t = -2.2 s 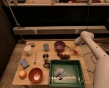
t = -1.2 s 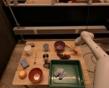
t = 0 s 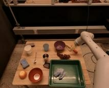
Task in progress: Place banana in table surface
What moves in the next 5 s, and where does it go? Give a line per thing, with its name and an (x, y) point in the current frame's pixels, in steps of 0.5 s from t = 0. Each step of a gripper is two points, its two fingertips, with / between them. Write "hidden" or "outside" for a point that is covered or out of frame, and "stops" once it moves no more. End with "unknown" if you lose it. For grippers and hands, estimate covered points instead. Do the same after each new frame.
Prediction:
yellow banana: (68, 48) (68, 48) (68, 48) (68, 48) (68, 48) (69, 48) (69, 48) (70, 47) (73, 44) (76, 43) (76, 49)
robot's right gripper: (70, 49)/(73, 42) (70, 49)/(73, 42) (69, 49)/(71, 41) (66, 47)/(68, 39) (67, 48)/(69, 41) (67, 51)/(69, 45) (68, 48)/(68, 47) (69, 48)/(69, 47) (73, 45)/(73, 44) (75, 43)/(75, 42) (75, 50)/(75, 49)

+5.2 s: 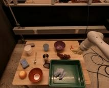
yellow banana: (75, 51) (74, 51) (72, 51) (70, 52) (59, 49) (50, 48) (46, 48) (47, 48) (51, 50) (60, 54) (69, 61)
green plastic tray: (67, 73) (67, 73) (67, 73) (67, 73) (67, 73) (67, 73) (67, 73) (67, 73) (67, 73) (67, 73) (66, 76)
crumpled grey cloth: (60, 73) (60, 73) (60, 73) (60, 73) (60, 73) (60, 73) (60, 73) (60, 73) (60, 73) (60, 73) (60, 76)
robot's right gripper: (77, 53)/(77, 52) (77, 53)/(77, 53) (77, 53)/(77, 53) (72, 53)/(72, 52) (60, 50)/(60, 50) (51, 49)/(51, 49) (50, 49)/(49, 48) (50, 49)/(50, 48) (52, 51)/(51, 48) (63, 59)/(61, 52) (71, 63)/(71, 54)

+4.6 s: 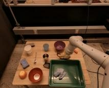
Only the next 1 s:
yellow banana: (62, 55) (71, 63) (72, 63)
green plastic tray: (67, 73) (66, 77) (66, 77)
crumpled grey cloth: (60, 73) (60, 77) (60, 77)
robot's right gripper: (65, 60)/(63, 53) (71, 63)/(71, 54) (72, 63)/(72, 53)

